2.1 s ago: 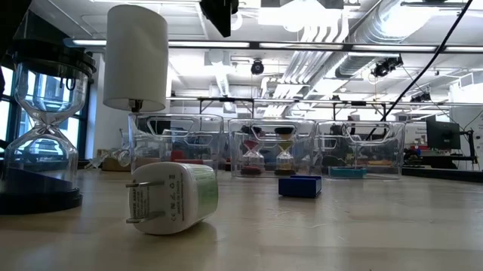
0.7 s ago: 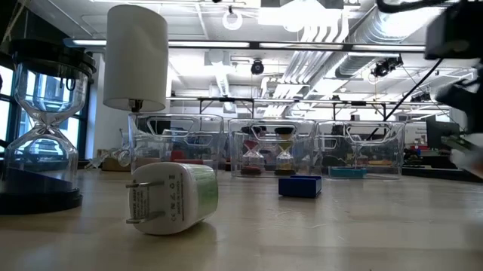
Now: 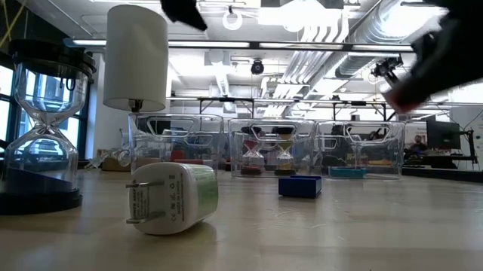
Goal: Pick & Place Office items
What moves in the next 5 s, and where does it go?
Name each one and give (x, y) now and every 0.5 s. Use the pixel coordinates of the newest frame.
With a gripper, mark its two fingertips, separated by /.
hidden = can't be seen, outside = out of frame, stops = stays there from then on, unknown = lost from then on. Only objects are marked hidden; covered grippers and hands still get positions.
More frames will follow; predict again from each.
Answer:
robot's left gripper: (204, 27)/(193, 7) outside outside outside outside (273, 1)/outside outside outside outside outside outside
robot's right gripper: (392, 101)/(386, 100) outside outside outside outside outside outside outside outside outside outside

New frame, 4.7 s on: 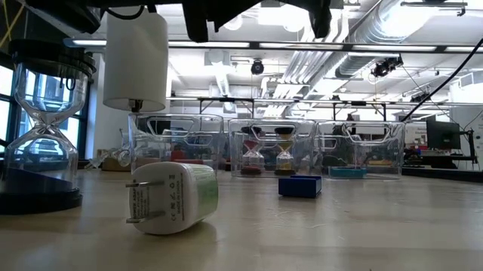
robot's right gripper: outside outside outside outside outside outside outside outside outside outside/(258, 1) outside

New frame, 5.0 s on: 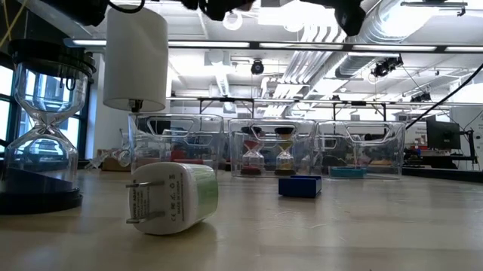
small red and white item: (243, 4) hidden hidden hidden hidden (178, 144) (168, 157) (165, 162) stops
robot's left gripper: outside (201, 19)/(217, 31) (191, 58)/(203, 73) (199, 104)/(207, 117) (198, 128)/(202, 130) (195, 134)/(198, 134) (194, 132)/(200, 133) (203, 101)/(201, 97) (190, 15)/outside outside outside
robot's right gripper: outside outside outside outside/(311, 5) outside/(311, 13) (314, 3)/(313, 17) (314, 5)/(314, 18) stops

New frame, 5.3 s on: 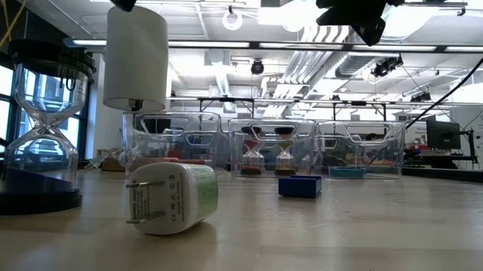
robot's left gripper: outside (147, 3)/outside outside (115, 9)/outside (99, 12)/outside outside outside (89, 13)/outside (94, 29)/outside (93, 54)/outside (100, 72)/(6, 45)
robot's right gripper: (315, 7)/(315, 21) (315, 8)/(315, 21) (316, 9)/(315, 22) (315, 8)/(315, 21) (315, 7)/(315, 21) (315, 7)/(315, 21) (317, 8)/(316, 22) outside/(322, 15) (313, 24)/(311, 38) stops

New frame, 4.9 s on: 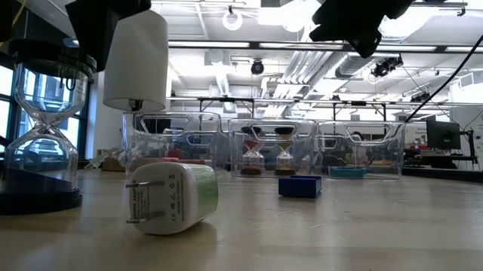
large hourglass with blue sand: (45, 126) (45, 126) (46, 126) (47, 114) (75, 95) (151, 90) (226, 86) (271, 92) (268, 114) (267, 132) (267, 146)
robot's left gripper: (95, 70)/(1, 42) (103, 94)/(13, 72) (94, 115)/(10, 102) (85, 113)/(24, 104) (125, 39)/(82, 10) (213, 10)/outside (261, 47)/(267, 40) (268, 88)/(275, 85) (264, 101)/(272, 99) (260, 124)/(267, 123) (262, 131)/(269, 131)
robot's right gripper: (311, 23)/(309, 37) (311, 23)/(309, 37) (310, 24)/(309, 37) (310, 23)/(309, 37) (317, 5)/(313, 22) outside outside outside/(367, 8) outside/(370, 18) (383, 3)/(371, 21) (382, 7)/(371, 24)

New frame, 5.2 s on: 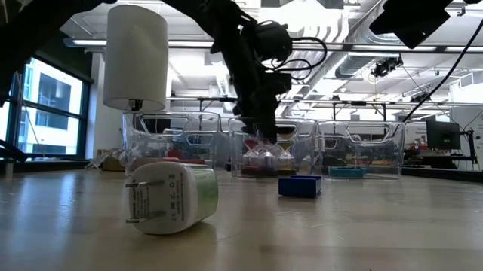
robot's left gripper: (264, 141)/(271, 141) (266, 141)/(273, 141) (267, 142)/(274, 141) (267, 143)/(276, 140) (270, 119)/(279, 114) (248, 75)/(254, 61) (172, 60)/(159, 37) (127, 82)/(92, 61) (102, 78)/(50, 50) (99, 34)/outside (128, 59)/(79, 12)
robot's right gripper: (383, 11)/(372, 28) (386, 19)/(375, 35) (386, 19)/(375, 35) (386, 20)/(375, 35) (384, 23)/(374, 38) (391, 23)/(379, 38) (412, 20)/(396, 38) outside/(368, 13) outside outside/(301, 13) (336, 122)/(298, 113)

